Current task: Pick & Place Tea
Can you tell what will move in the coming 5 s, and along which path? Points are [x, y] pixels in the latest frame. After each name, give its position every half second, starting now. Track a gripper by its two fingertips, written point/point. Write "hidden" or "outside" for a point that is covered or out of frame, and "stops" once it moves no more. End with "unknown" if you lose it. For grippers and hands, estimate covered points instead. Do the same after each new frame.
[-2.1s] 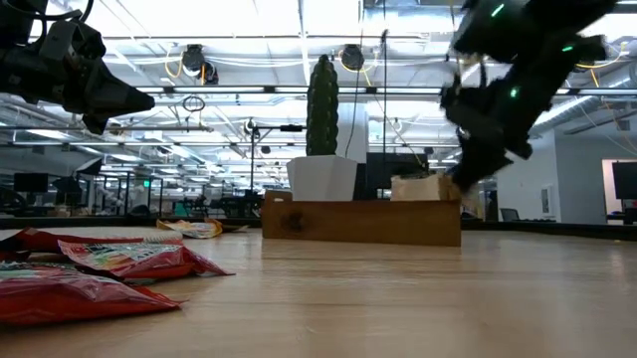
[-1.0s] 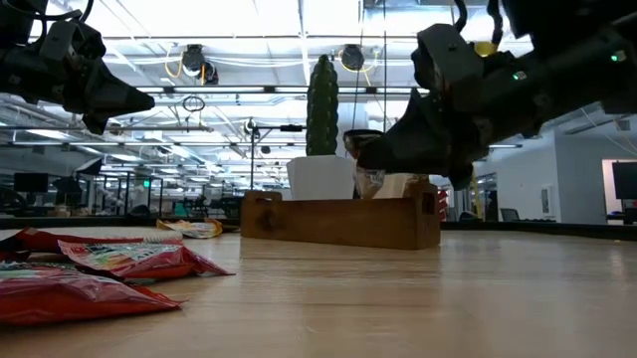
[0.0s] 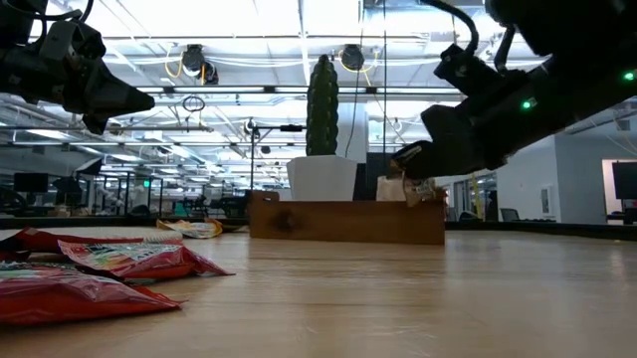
wooden box: [347, 220] [351, 220] [354, 220] [359, 219] [363, 219] [363, 219] [363, 219] [363, 219] [366, 219] [375, 219] [377, 219]
beige tea packet with dark label: [415, 179] [414, 184] [413, 189] [410, 192] [406, 193] [403, 192] [405, 191] [408, 190] [410, 193] [416, 195] [417, 193]
beige tea packet: [402, 199] [405, 200] [407, 201] [411, 202] [414, 203] [414, 202] [416, 201] [417, 200] [418, 201] [424, 203] [424, 202]
robot's right gripper: [402, 183]/[402, 183] [386, 174]/[386, 174] [399, 191]/[399, 191] [411, 207]/[411, 207] [402, 205]/[409, 205] [398, 201]/[414, 201] [404, 167]/[418, 166] [377, 142]/[380, 142] [411, 209]/[411, 209] [411, 197]/[411, 197] [433, 203]/[433, 203]

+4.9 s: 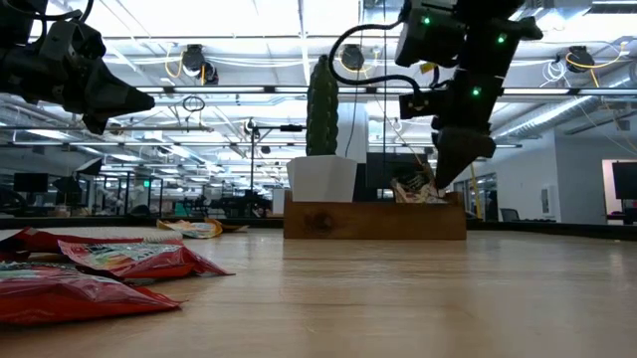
robot's left gripper: [157, 104]/[157, 103] [157, 104]/[157, 103] [157, 104]/[157, 103] [157, 104]/[157, 103] [157, 104]/[157, 103] [157, 104]/[157, 103] [157, 104]/[157, 103] [157, 104]/[157, 103] [160, 86]/[160, 84] [162, 79]/[161, 77] [166, 81]/[165, 74]
robot's right gripper: [434, 198]/[434, 198] [438, 218]/[438, 218] [431, 220]/[431, 220] [425, 198]/[425, 198] [416, 193]/[416, 193] [427, 215]/[427, 215] [418, 145]/[418, 145] [426, 117]/[426, 117] [444, 129]/[444, 129] [456, 126]/[456, 126] [456, 126]/[456, 126]

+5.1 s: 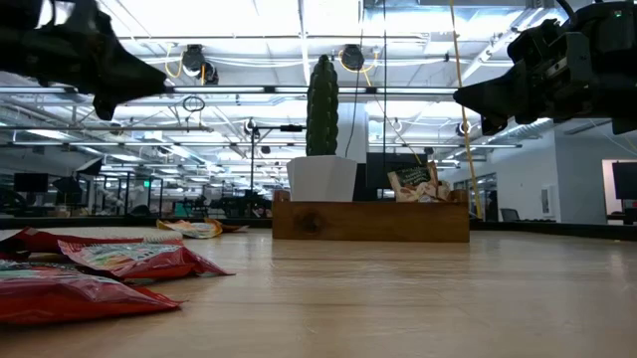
yellow tea packet with dark label: [227, 227] [227, 227] [227, 227] [227, 227] [227, 227] [228, 227] [244, 226] [257, 228] [256, 228] [254, 227] [246, 209]
robot's left gripper: [172, 91]/[172, 81] [216, 159]/[225, 166] [243, 208]/[249, 213] [238, 223]/[241, 228] [232, 236]/[233, 246] [228, 245]/[229, 245] [243, 185]/[244, 185] [255, 158]/[257, 158] [245, 230]/[251, 241] [245, 239]/[250, 245] [238, 234]/[238, 234]

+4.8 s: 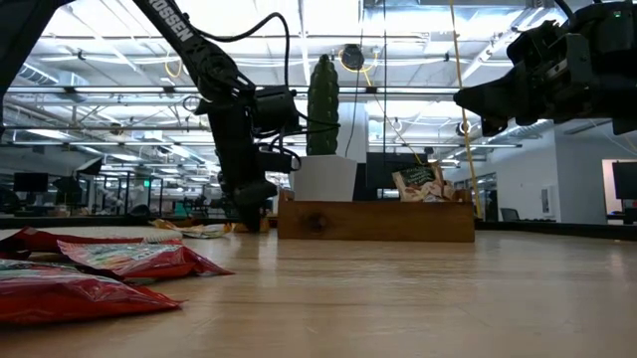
wooden box: [376, 220] [376, 220] [376, 220] [376, 220] [377, 220] [377, 220] [371, 220] [372, 220] [363, 220] stops
yellow tea packet with dark label: [251, 226] [239, 183] [304, 177] [369, 171] [372, 185] [375, 198] [371, 204] [373, 206] [361, 212] [358, 217] hidden
robot's left gripper: [244, 243]/[244, 244] [247, 186]/[247, 186] [323, 148]/[323, 149] [375, 173]/[375, 174] [380, 180]/[380, 180] [380, 211]/[382, 215] [376, 211]/[378, 217] [375, 204]/[382, 218] [372, 183]/[381, 208] [373, 164]/[381, 187] [342, 172]/[344, 174]

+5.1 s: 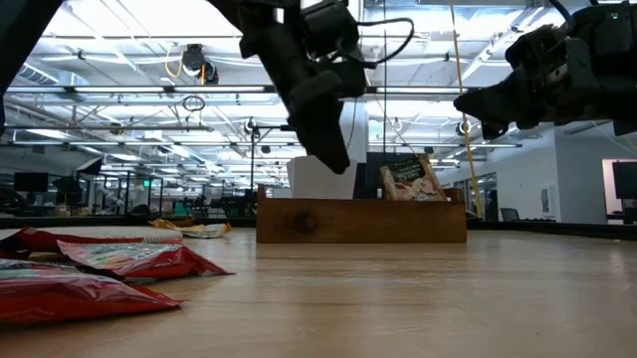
wooden box: [361, 220] [361, 220] [361, 220] [356, 220] [340, 219] [323, 219] stops
beige tea packet with dark label: [409, 185] [409, 185] [409, 185] [404, 185] [389, 185] [372, 186] stops
beige tea packet: [418, 201] [418, 201] [418, 201] [413, 201] [395, 201] [378, 201] stops
yellow tea packet with dark label: hidden hidden hidden hidden [336, 209] [318, 203] stops
robot's left gripper: [346, 174]/[350, 169] [360, 180]/[360, 180] [360, 205]/[360, 205] [361, 240]/[361, 240] [349, 235]/[349, 235] [332, 228]/[332, 229] [335, 219]/[335, 221] [326, 164]/[327, 166] [208, 149]/[214, 158] [190, 202]/[203, 215] [177, 210]/[188, 222]

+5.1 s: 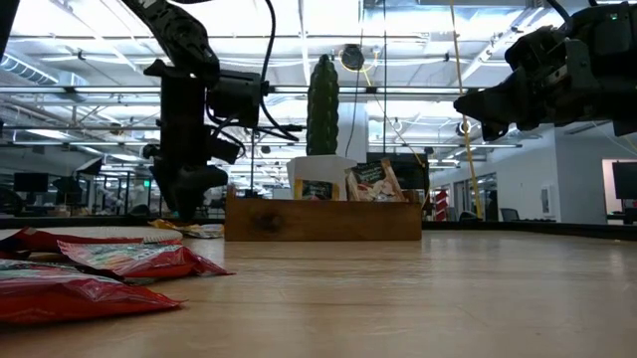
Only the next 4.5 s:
yellow tea packet: [177, 225] [178, 225] [179, 226] [180, 227] [180, 227] [194, 212] [229, 174] [264, 136] [305, 138] [322, 168]
robot's left gripper: [175, 213]/[187, 225] [184, 216]/[197, 227] [179, 220]/[192, 229] [181, 220]/[192, 229] [176, 226]/[187, 235] [180, 229]/[185, 232] [187, 222]/[187, 222] [248, 141]/[248, 141] [314, 112]/[314, 112] [308, 146]/[308, 146]

